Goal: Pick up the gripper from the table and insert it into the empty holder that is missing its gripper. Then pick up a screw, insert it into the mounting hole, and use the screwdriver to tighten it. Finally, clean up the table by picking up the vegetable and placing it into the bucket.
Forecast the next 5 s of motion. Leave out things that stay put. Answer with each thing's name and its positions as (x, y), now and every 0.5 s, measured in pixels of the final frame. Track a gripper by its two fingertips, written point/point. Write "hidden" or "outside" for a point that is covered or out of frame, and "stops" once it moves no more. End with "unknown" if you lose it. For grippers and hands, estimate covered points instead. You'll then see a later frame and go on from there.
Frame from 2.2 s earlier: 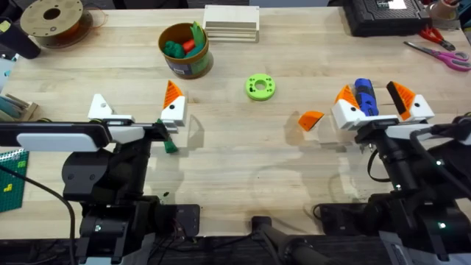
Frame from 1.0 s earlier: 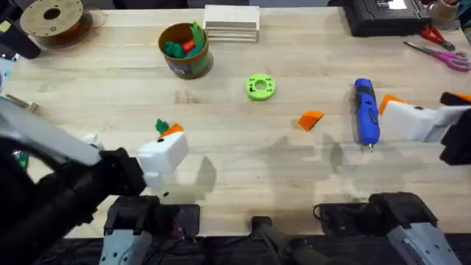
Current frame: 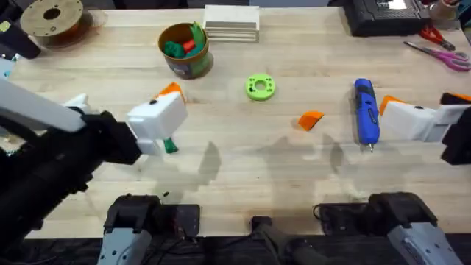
left gripper: (84, 94)/(175, 83) (71, 44)/(170, 35) (126, 66)/(207, 75) (162, 87)/(229, 106) (177, 95)/(238, 118) (181, 95)/(241, 122) (185, 96)/(245, 126) (191, 98)/(249, 133) (198, 101)/(253, 143) (202, 103)/(256, 149) (202, 103)/(256, 149)
right gripper: (380, 112)/(441, 100) (380, 112)/(441, 100) (380, 112)/(441, 100) (380, 112)/(441, 100) (381, 111)/(441, 99) (382, 109)/(442, 98) (382, 107)/(443, 96) (360, 111)/(416, 98) (323, 118)/(371, 102) (301, 123)/(341, 103) (301, 126)/(334, 106)

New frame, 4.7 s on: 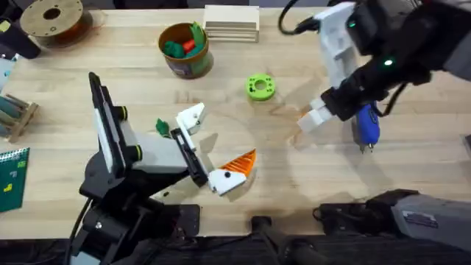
orange gripper finger piece: hidden (311, 120) (310, 121) (287, 108) (265, 95) (242, 82) (236, 93) (230, 103) (224, 113) (222, 116) (210, 115)
right gripper: (301, 124)/(338, 102) (302, 127)/(331, 108) (311, 121)/(318, 116) (288, 107)/(295, 106) (266, 94)/(271, 97) (244, 80)/(248, 88) (240, 89)/(245, 97) (236, 98)/(241, 107) (233, 107)/(238, 116) (230, 110)/(235, 119) (217, 107)/(223, 116)

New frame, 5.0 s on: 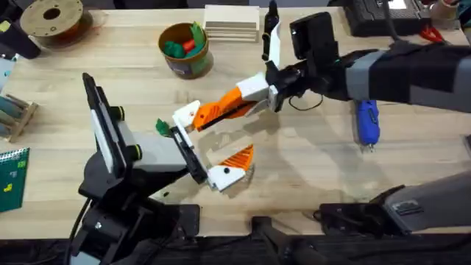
orange gripper finger piece: (210, 115) (202, 115) (199, 113) (197, 113) (201, 114) (208, 117) stops
left gripper: (199, 100)/(253, 144) (198, 100)/(253, 144) (211, 100)/(251, 139) (219, 100)/(249, 136) (223, 104)/(251, 140) (231, 111)/(256, 148) stops
right gripper: (217, 107)/(223, 116) (209, 106)/(216, 116) (204, 104)/(211, 114) (201, 103)/(208, 113) (198, 102)/(210, 112) (203, 92)/(221, 104) (248, 52)/(250, 75) (255, 48)/(262, 62) (252, 71)/(277, 66) (245, 90)/(268, 78) (244, 98)/(264, 84)

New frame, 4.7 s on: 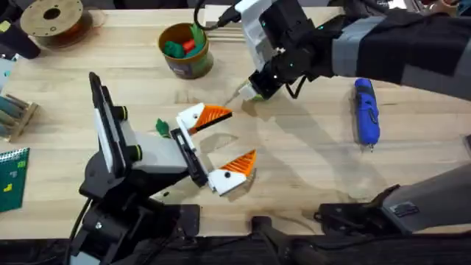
right gripper: (242, 97)/(265, 82) (245, 99)/(263, 84) (247, 99)/(261, 85) (246, 99)/(259, 85) (246, 98)/(258, 86) (248, 93)/(254, 87) (249, 91)/(252, 88) (254, 83)/(257, 80) (238, 84)/(241, 81) (207, 93)/(211, 90) (199, 103)/(203, 100)

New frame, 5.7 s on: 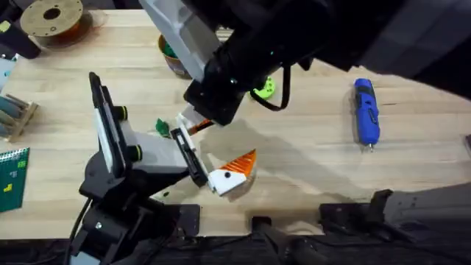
orange gripper finger piece: (209, 117) (209, 118) (209, 118) (209, 119) (209, 119) (212, 121) (220, 132) stops
small black screw: hidden hidden hidden hidden hidden (198, 121) (205, 133) stops
blue electric screwdriver: (366, 113) (366, 113) (366, 113) (366, 113) (366, 113) hidden (366, 113) (366, 113) (366, 113) (377, 100) (390, 83)
left gripper: (232, 113)/(256, 149) (232, 113)/(256, 148) (232, 113)/(255, 148) (232, 114)/(255, 148) (232, 114)/(255, 147) (234, 117)/(252, 144) (241, 127)/(245, 133) stops
right gripper: (194, 116)/(197, 113) (194, 118)/(198, 115) (194, 119)/(198, 116) (208, 118)/(218, 111) (232, 115)/(251, 101) (261, 124)/(288, 98) (293, 119)/(323, 98) (344, 90)/(378, 91) (351, 91)/(384, 91) (362, 81)/(392, 79) (377, 66)/(405, 63)

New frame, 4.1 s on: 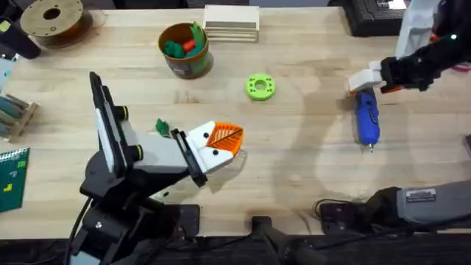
blue electric screwdriver: (366, 113) (380, 96) (393, 80) (405, 63) (415, 42) (316, 52) (226, 54) (208, 55) (206, 58) (204, 61) (203, 63)
right gripper: (350, 93)/(382, 91) (365, 78)/(395, 76) (380, 63)/(408, 60) (398, 44)/(420, 41) (428, 12)/(429, 7) (319, 24)/(327, 5) (211, 44)/(232, 12) (190, 51)/(212, 19) (188, 56)/(210, 24) (187, 60)/(207, 30) (186, 62)/(206, 33)

